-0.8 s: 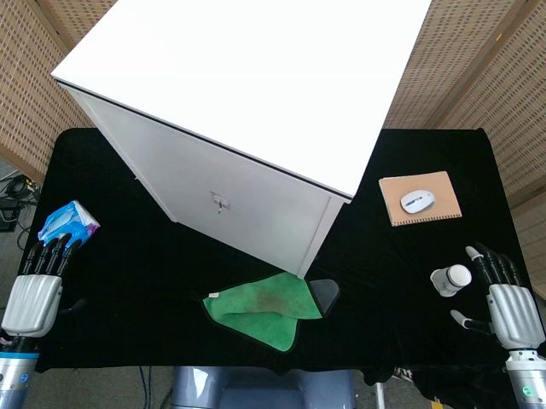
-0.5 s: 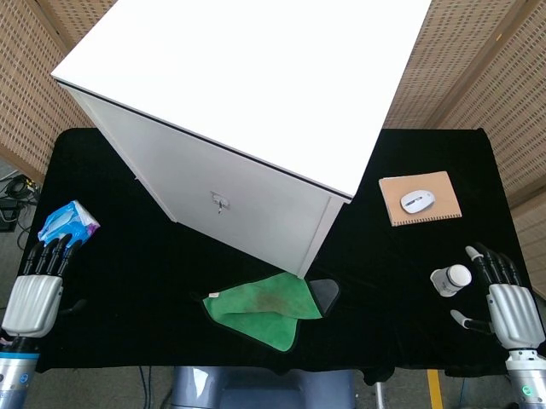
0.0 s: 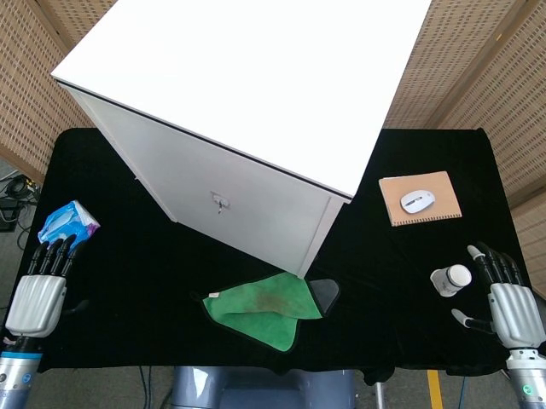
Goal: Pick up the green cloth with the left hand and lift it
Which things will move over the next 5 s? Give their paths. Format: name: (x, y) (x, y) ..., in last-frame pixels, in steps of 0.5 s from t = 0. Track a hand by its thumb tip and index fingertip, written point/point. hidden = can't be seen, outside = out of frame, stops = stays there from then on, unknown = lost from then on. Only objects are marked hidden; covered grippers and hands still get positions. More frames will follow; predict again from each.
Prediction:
green cloth: (270, 308) (270, 308) (270, 308) (270, 308) (270, 308) (270, 308) (257, 307) (237, 291) (223, 280) (233, 282) (236, 275)
left robot hand: (87, 302)/(84, 242) (139, 308)/(151, 256) (199, 308)/(215, 266) (230, 309)/(248, 269) (232, 307)/(247, 274) (239, 304)/(249, 286) (229, 286)/(235, 269) (225, 273)/(226, 256) (223, 262)/(221, 247) (231, 263)/(230, 247) (235, 256)/(233, 239)
right robot hand: (453, 311)/(469, 247) (457, 309)/(476, 245) (462, 308)/(483, 244) (465, 307)/(488, 243) (464, 307)/(487, 243) (463, 307)/(486, 243) (464, 307)/(487, 243) stops

